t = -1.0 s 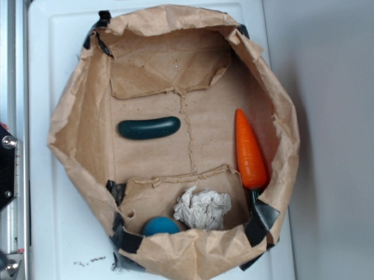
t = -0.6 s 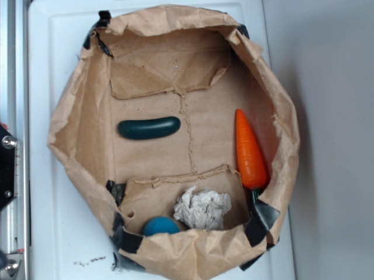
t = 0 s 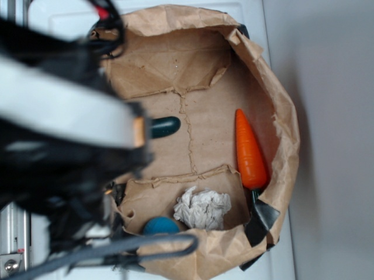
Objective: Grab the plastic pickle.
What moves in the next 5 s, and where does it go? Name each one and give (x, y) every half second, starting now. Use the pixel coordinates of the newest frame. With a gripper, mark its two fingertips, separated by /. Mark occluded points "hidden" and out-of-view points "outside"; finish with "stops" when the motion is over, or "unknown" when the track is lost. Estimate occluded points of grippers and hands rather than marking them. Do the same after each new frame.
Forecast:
black robot gripper: (70, 137)/(70, 213) (104, 90)/(101, 165) (108, 79)/(105, 152) (113, 81)/(111, 151) (140, 90)/(138, 149) (152, 96)/(150, 150) (167, 96)/(166, 145) (166, 96)/(166, 143) (153, 94)/(157, 143) (142, 94)/(150, 143) (137, 98)/(155, 141)

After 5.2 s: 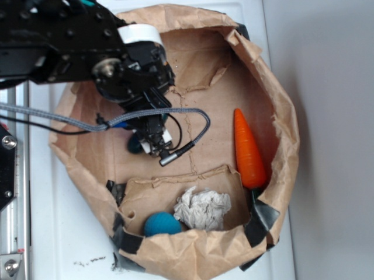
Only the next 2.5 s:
dark green plastic pickle: (150, 130) (151, 132) (152, 135) (152, 138) (142, 139) (125, 127)
black robot gripper: (134, 99)/(157, 140) (140, 112)/(160, 149) (149, 118)/(162, 149) (157, 125)/(165, 149) (148, 127)/(155, 150) (136, 114)/(142, 140)

